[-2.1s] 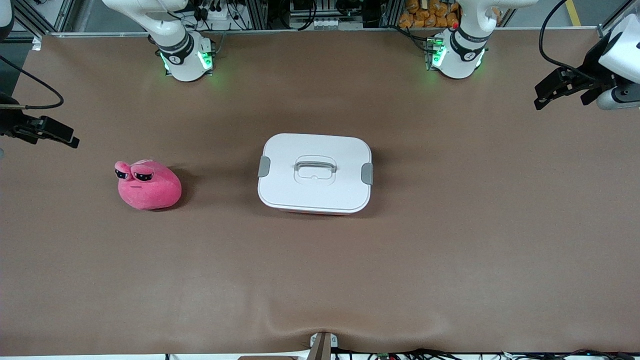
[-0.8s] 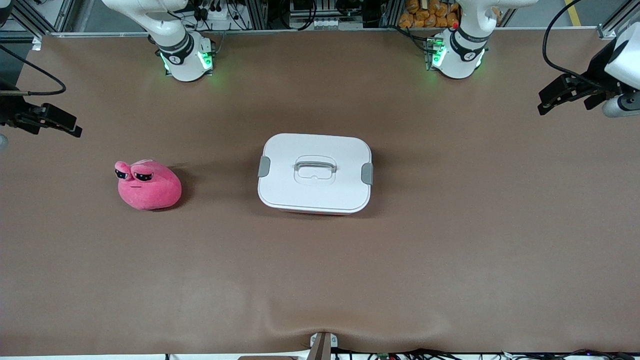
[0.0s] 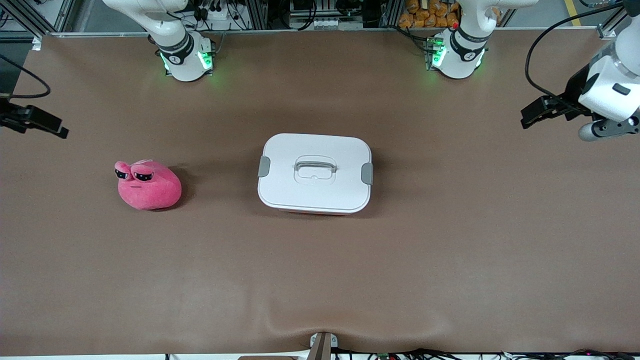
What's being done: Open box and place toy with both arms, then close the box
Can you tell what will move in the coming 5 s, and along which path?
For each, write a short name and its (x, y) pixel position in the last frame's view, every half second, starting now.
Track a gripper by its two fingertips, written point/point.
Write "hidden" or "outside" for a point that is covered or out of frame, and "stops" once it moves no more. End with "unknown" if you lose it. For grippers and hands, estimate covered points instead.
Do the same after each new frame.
robot's left gripper: (525, 125)/(565, 118) (481, 137)/(515, 121) (431, 152)/(458, 129) (380, 161)/(398, 134) (351, 168)/(359, 139) (333, 167)/(335, 140) (318, 166)/(318, 143) (312, 169)/(312, 150) (313, 169)/(313, 153) (313, 168)/(313, 157) (314, 169)/(314, 159)
robot's right gripper: (28, 130)/(66, 134) (19, 183)/(55, 190) (57, 208)/(93, 212) (69, 196)/(104, 199) (80, 193)/(114, 195) (93, 178)/(126, 180) (92, 178)/(126, 180) (95, 179)/(129, 181) (75, 184)/(107, 189) (67, 180)/(95, 194) (106, 175)/(131, 193)

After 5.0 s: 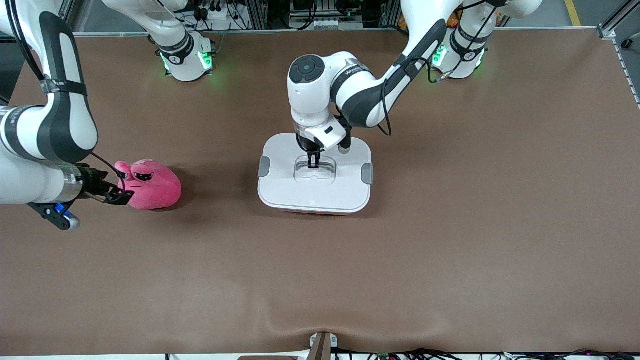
white lid with grey handle: (315, 173) (315, 173) (315, 173) (315, 173) (314, 173) (315, 173) (336, 176) (377, 184) (419, 180) (448, 173) (467, 171)
pink plush toy: (149, 185) (149, 185) (149, 185) (150, 185) (148, 189) (146, 191) (151, 189) (165, 189) (185, 193) (224, 186) (270, 171)
robot's left gripper: (314, 168)/(314, 159) (314, 168)/(314, 161) (314, 166)/(314, 164) (314, 166)/(314, 164) (313, 166)/(314, 164) (311, 165)/(311, 163) (332, 172)/(332, 170) (380, 181)/(381, 179) (421, 179)/(422, 176) (453, 172)/(455, 170) (473, 171)/(475, 170)
robot's right gripper: (106, 175)/(130, 193) (128, 168)/(147, 188) (132, 163)/(152, 183) (139, 166)/(152, 180) (140, 176)/(143, 180) (130, 180)/(131, 183) (133, 176)/(134, 180) (152, 177)/(153, 181) (170, 184)/(170, 188) (225, 168)/(225, 173) (272, 153)/(271, 157)

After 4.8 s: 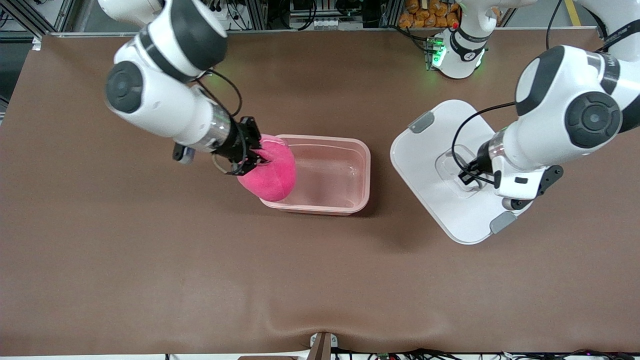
white lid with grey handle: (460, 171) (482, 171) (494, 173) (507, 174) (509, 174) (510, 174) (510, 174) (509, 174) (509, 174) (504, 173) (482, 169)
pink plush toy: (266, 169) (280, 175) (292, 176) (293, 178) (308, 183) (316, 185) (317, 183) (317, 181) stops
robot's left gripper: (465, 171)/(467, 170) (487, 171)/(489, 170) (496, 172)/(498, 172) (513, 174)/(516, 174) (514, 174)/(517, 174) (515, 174)/(517, 173) (516, 174)/(519, 173) (516, 174)/(519, 173) (514, 174)/(516, 173) (511, 173)/(513, 173) (486, 168)/(488, 167)
robot's right gripper: (265, 154)/(265, 159) (282, 161)/(281, 165) (299, 165)/(297, 169) (300, 170)/(298, 173) (313, 181)/(311, 184) (329, 186)/(328, 189) (340, 185)/(338, 188) (346, 178)/(345, 183) (346, 171)/(339, 193) (355, 171)/(346, 196) (351, 164)/(342, 191)

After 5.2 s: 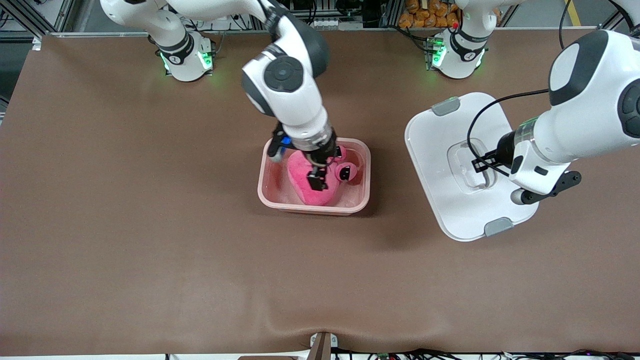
white lid with grey handle: (471, 167) (449, 165) (415, 169) (382, 176) (350, 178) (331, 178) (322, 176) (319, 174) stops
robot's left gripper: (475, 165)/(478, 164) (456, 163)/(458, 162) (420, 166)/(421, 164) (387, 172)/(388, 170) (349, 174)/(349, 171) (329, 172)/(330, 170) (320, 169)/(320, 167) (319, 169)/(319, 167) (317, 168)/(317, 166) stops
robot's right gripper: (331, 157)/(323, 187) (258, 153)/(256, 187) (183, 136)/(190, 169) (115, 125)/(128, 153) (73, 114)/(93, 134) (36, 106)/(70, 111) (40, 110)/(78, 110) (42, 117)/(81, 115) (41, 122)/(81, 121) (38, 135)/(81, 134) (32, 141)/(73, 142)

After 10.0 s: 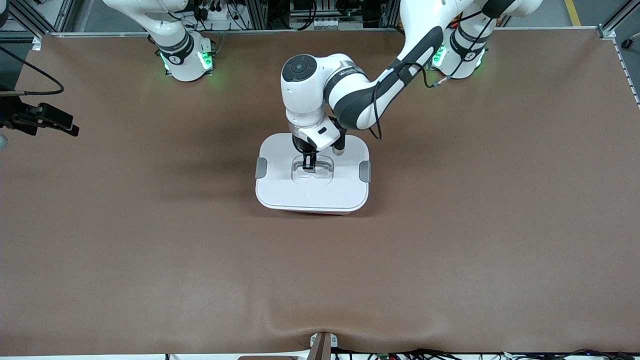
robot's left gripper: (310, 171)/(311, 161) (318, 175)/(322, 148) (360, 182)/(374, 153) (419, 180)/(442, 154) (477, 168)/(509, 147) (510, 157)/(548, 142) (532, 132)/(573, 122) (534, 107)/(578, 102) stops

